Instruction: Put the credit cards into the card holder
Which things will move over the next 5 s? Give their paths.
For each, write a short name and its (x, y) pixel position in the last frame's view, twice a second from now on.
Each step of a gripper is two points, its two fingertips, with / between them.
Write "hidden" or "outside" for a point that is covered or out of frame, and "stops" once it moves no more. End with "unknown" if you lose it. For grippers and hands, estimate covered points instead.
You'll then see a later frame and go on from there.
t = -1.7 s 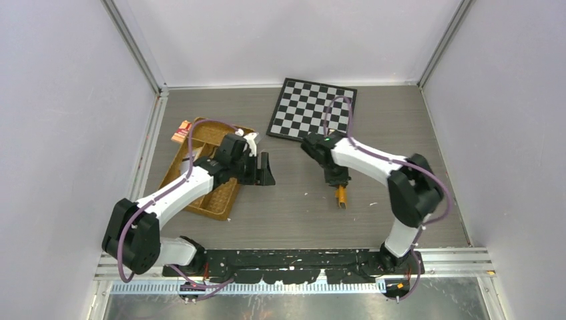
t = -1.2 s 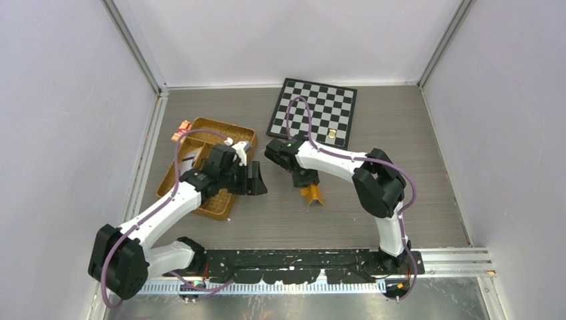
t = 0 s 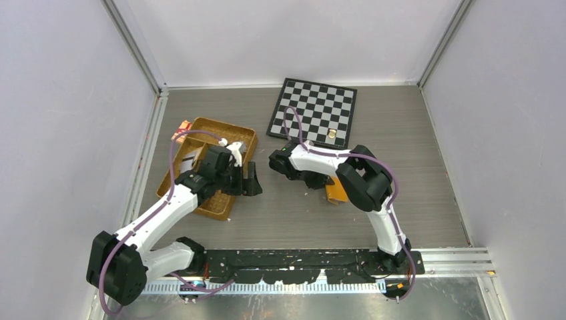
orange card holder: (335, 188) (326, 191) (321, 193) (321, 193) (319, 193) (315, 193) stops
robot's left gripper: (243, 189)/(261, 190) (241, 189)/(260, 190) (240, 188)/(259, 189) (262, 194)/(280, 196) (290, 184)/(307, 185) (299, 182)/(311, 184) (298, 179)/(308, 182) (289, 186)/(304, 188) (284, 192)/(293, 192) stops
robot's right gripper: (330, 184)/(333, 183) (317, 190)/(325, 187) (300, 184)/(316, 180) (330, 179)/(348, 180) (330, 189)/(347, 193) (324, 189)/(340, 193) (340, 188)/(355, 190) (328, 194)/(338, 197) (317, 195)/(327, 198) (311, 191)/(324, 194) (321, 187)/(334, 187)

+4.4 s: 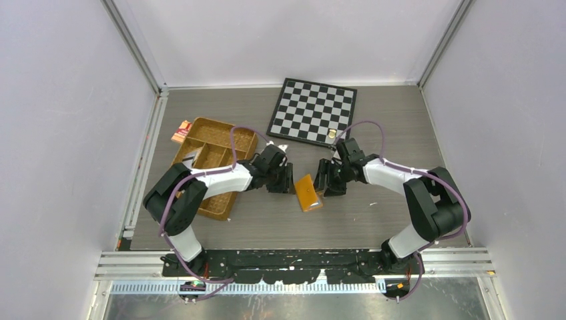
robot's left gripper: (287, 191)/(295, 191) (287, 191)/(295, 192) (292, 185)/(304, 186) (302, 191)/(315, 194) stops
robot's right gripper: (311, 191)/(324, 194) (319, 187)/(332, 187) (331, 188)/(343, 188) (337, 191)/(346, 192) (342, 197)/(346, 198) stops

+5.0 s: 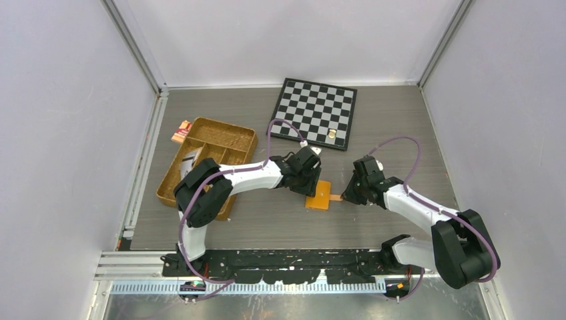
robot's right gripper: (342, 196)/(344, 197) (338, 192)/(338, 192) (326, 188)/(326, 188) (326, 188)/(326, 188) (324, 190)/(324, 190) (322, 191)/(322, 191) (321, 191)/(321, 191) (323, 193)/(323, 193) (324, 184)/(335, 186) (319, 194)/(330, 196) (318, 197)/(328, 198)

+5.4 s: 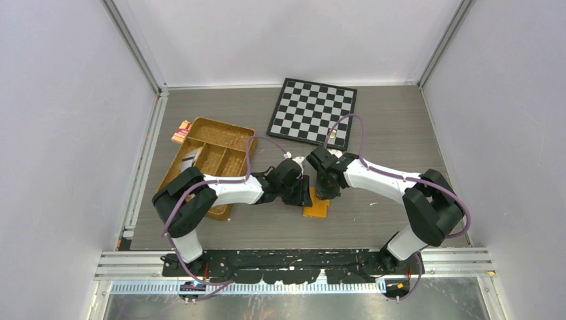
orange card holder: (316, 202) (316, 202) (316, 203) (317, 204) (317, 204) (320, 206) (324, 208) (324, 208) (299, 201) (295, 200) (294, 199)
robot's left gripper: (304, 203)/(312, 204) (304, 203)/(312, 204) (304, 203)/(312, 204) (304, 203)/(312, 204) (304, 203)/(312, 204) (305, 203)/(312, 204) (308, 205)/(318, 206) (304, 203)/(318, 205) (286, 207)/(299, 208) (277, 202)/(288, 202) (279, 202)/(287, 202)
robot's right gripper: (320, 198)/(322, 198) (321, 198)/(321, 198) (319, 199)/(319, 199) (319, 199)/(319, 199) (318, 200)/(318, 200) (320, 202)/(320, 202) (322, 196)/(335, 199) (325, 204)/(341, 210) (299, 198)/(309, 201) (295, 196)/(309, 197) (293, 196)/(303, 195)

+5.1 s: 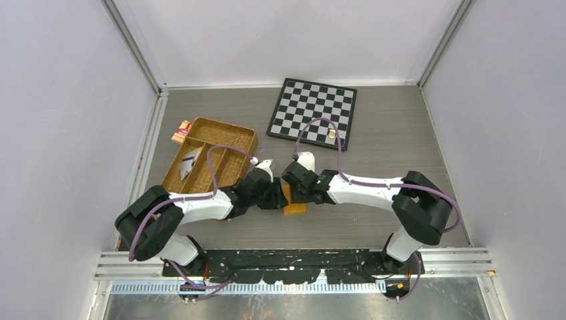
robot's left gripper: (279, 202)/(287, 202) (281, 201)/(288, 201) (281, 200)/(289, 199) (281, 198)/(288, 198) (281, 197)/(290, 197) (287, 198)/(300, 201) (284, 201)/(297, 204) (283, 201)/(295, 204) (283, 200)/(294, 203) (282, 199)/(294, 203) (288, 196)/(300, 200)
robot's right gripper: (294, 196)/(303, 195) (294, 194)/(302, 192) (298, 186)/(299, 186) (311, 190)/(311, 190) (315, 191)/(339, 191) (303, 191)/(326, 189) (313, 192)/(325, 193) (309, 191)/(320, 193) (311, 195)/(318, 196) (316, 196)/(316, 196) (316, 197)/(316, 197)

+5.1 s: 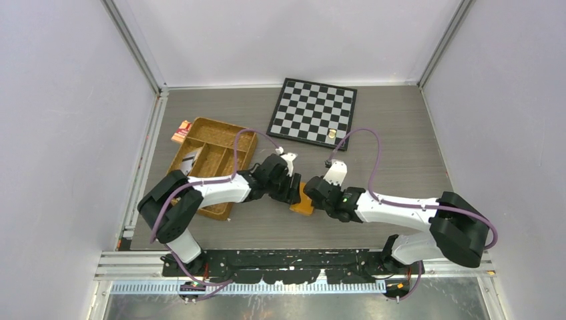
robot's right gripper: (316, 197)/(316, 197) (309, 196)/(309, 196) (309, 196)/(309, 196) (312, 195)/(312, 195) (310, 195)/(310, 195) (309, 194)/(309, 194) (309, 190)/(309, 190) (308, 189)/(308, 189) (307, 188)/(307, 188) stops

